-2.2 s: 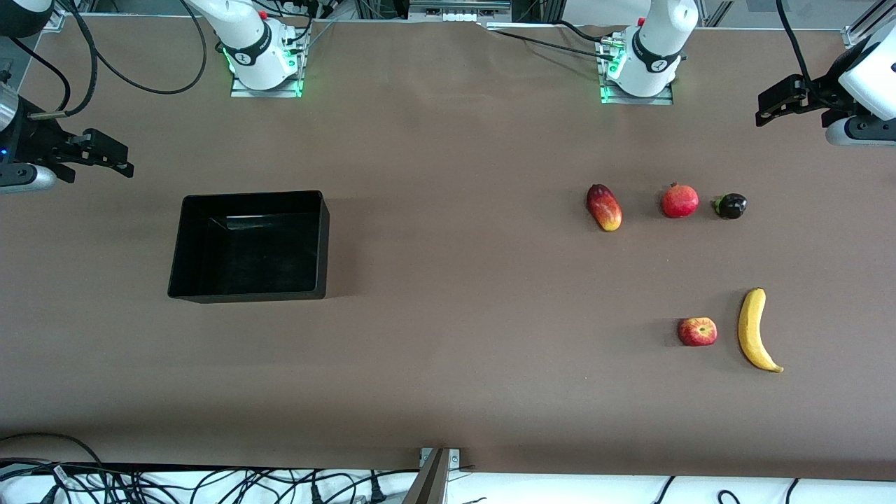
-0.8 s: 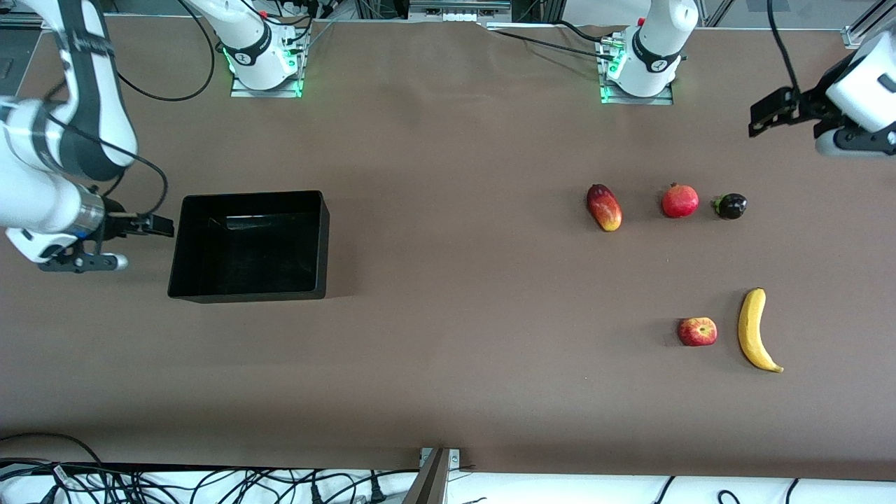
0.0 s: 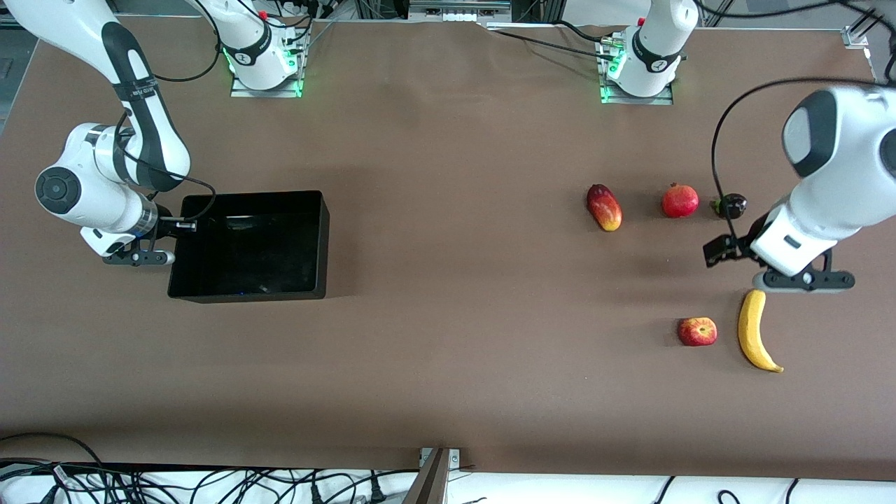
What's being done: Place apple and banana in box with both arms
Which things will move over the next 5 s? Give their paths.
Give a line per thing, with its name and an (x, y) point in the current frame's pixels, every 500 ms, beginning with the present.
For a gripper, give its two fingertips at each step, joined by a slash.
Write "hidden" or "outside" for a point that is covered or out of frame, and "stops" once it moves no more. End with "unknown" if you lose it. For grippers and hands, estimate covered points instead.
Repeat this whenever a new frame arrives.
black box: (251, 246) (251, 251) (342, 241) (425, 238) (499, 244) (514, 252) stops
red-yellow apple: (697, 332) (697, 332) (697, 332) (697, 332) (697, 332) (695, 331) (623, 286) (553, 244) hidden hidden hidden
robot's left gripper: (709, 261)/(758, 261) (699, 297)/(745, 297) (699, 327)/(742, 329) (684, 340)/(724, 341) (679, 339)/(716, 341) (685, 341)/(712, 342) (653, 315)/(681, 313) (543, 263)/(569, 254) (490, 236)/(513, 227) (476, 241)/(498, 231) (477, 245)/(506, 233)
robot's right gripper: (176, 234)/(198, 234) (188, 238)/(190, 238) (249, 245)/(251, 245) (367, 224)/(369, 224) (423, 229)/(425, 229) (443, 236)/(444, 236) (435, 239)/(454, 239) (314, 261)/(357, 266) (186, 215)/(231, 221) (130, 164)/(177, 169) (93, 174)/(142, 178)

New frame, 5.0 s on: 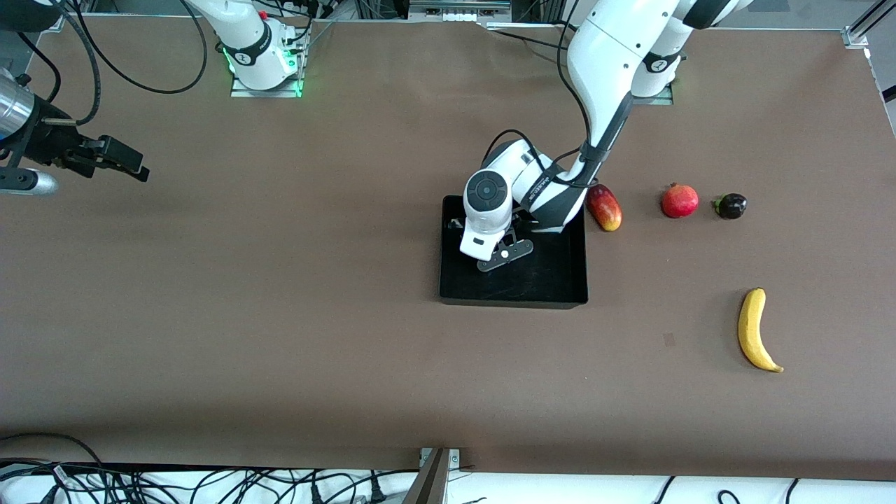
yellow banana: (755, 332) (755, 332) (755, 332) (755, 332) (755, 332) (756, 333) (758, 333) (738, 314) (671, 275) (598, 258) (556, 247)
robot's left gripper: (477, 245)/(505, 233) (491, 251)/(524, 235) (625, 278)/(669, 268) (714, 310)/(760, 314) (749, 332)/(793, 344) (742, 336)/(782, 348) (743, 340)/(759, 345) (731, 317)/(747, 320) (638, 282)/(655, 282) (565, 277)/(580, 274) (541, 260)/(555, 257)
robot's right gripper: (94, 173)/(143, 177) (111, 185)/(161, 186) (105, 185)/(156, 185) (95, 185)/(148, 186) stops

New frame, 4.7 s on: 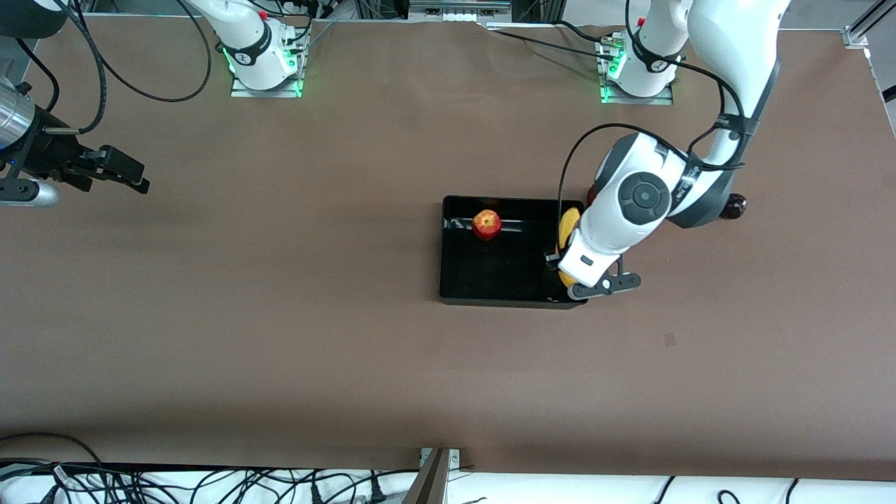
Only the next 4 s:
yellow banana: (570, 252) (547, 244) (536, 248) (535, 256) stops
robot's left gripper: (556, 268)/(571, 265) (531, 258)/(546, 255) (522, 262)/(535, 259) (520, 269)/(534, 267) (517, 272)/(537, 268) (536, 267)/(574, 256) (639, 231)/(686, 232) (737, 177)/(791, 189) (766, 133)/(828, 145)

